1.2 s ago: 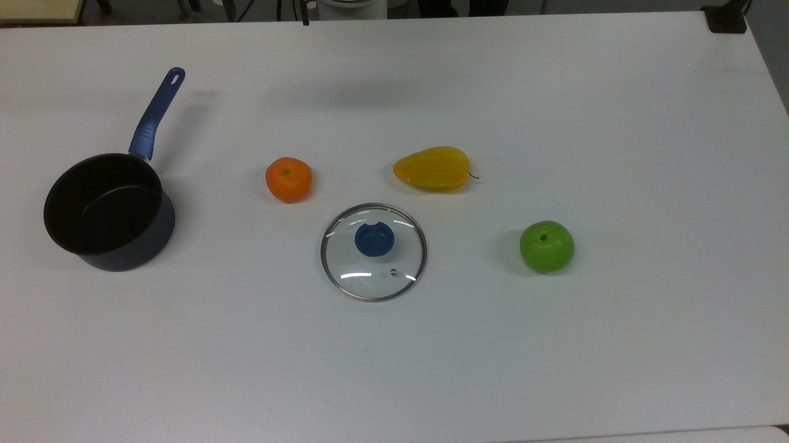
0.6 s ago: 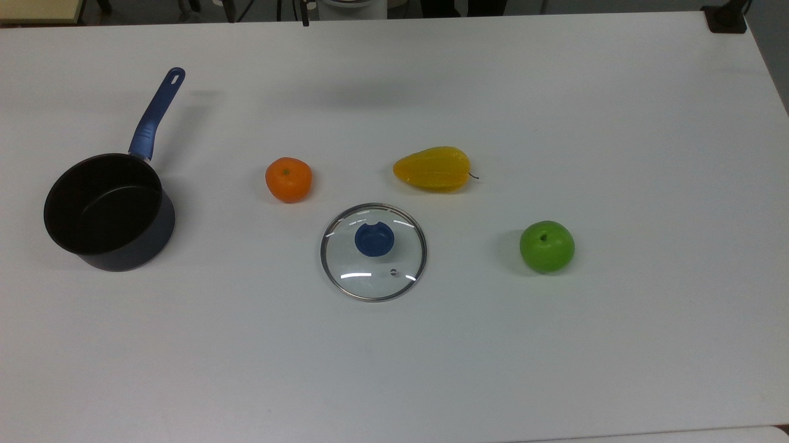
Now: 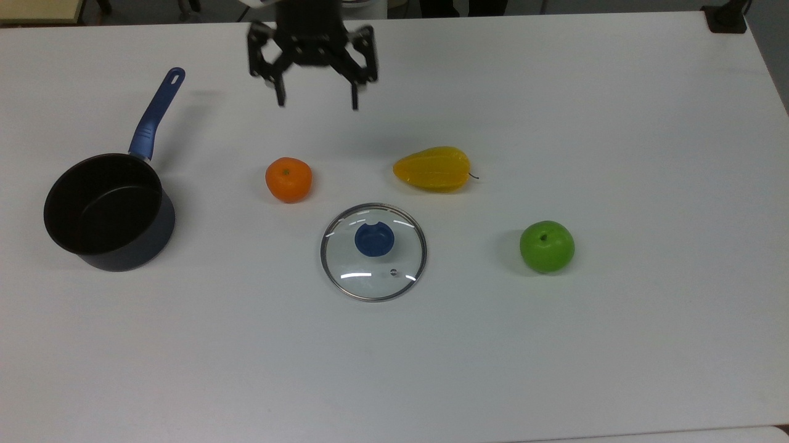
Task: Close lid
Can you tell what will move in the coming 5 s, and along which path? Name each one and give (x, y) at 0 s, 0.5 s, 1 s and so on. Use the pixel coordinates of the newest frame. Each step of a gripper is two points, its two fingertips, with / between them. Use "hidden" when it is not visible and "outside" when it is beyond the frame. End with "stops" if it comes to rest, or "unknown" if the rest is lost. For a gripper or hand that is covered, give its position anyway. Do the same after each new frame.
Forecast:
glass lid with blue knob: (374, 252) (374, 252) (374, 252) (374, 252) (373, 252) (363, 253) (308, 244) (199, 214) (121, 189) (101, 186) (104, 198)
black two-finger gripper: (281, 105)/(355, 108) (324, 179)/(391, 179) (337, 216)/(399, 214) (344, 234)/(401, 232) (348, 240)/(397, 240) (341, 240)/(385, 241) (284, 227)/(330, 231) (171, 191)/(218, 200) (89, 162)/(133, 173) (68, 160)/(106, 172) (70, 173)/(107, 187)

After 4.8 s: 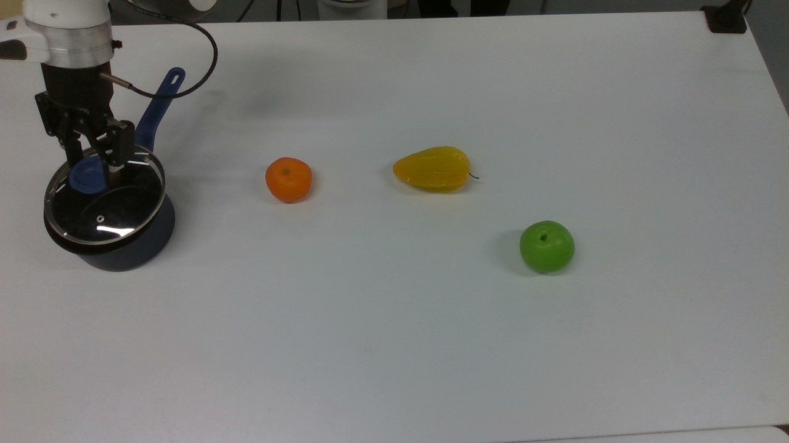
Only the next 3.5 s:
black two-finger gripper: (71, 169)/(108, 182) (68, 178)/(105, 191) (68, 180)/(105, 193) (69, 181)/(106, 194) (67, 179)/(104, 193) (65, 178)/(102, 192) (64, 168)/(119, 187) (138, 153)/(213, 166)

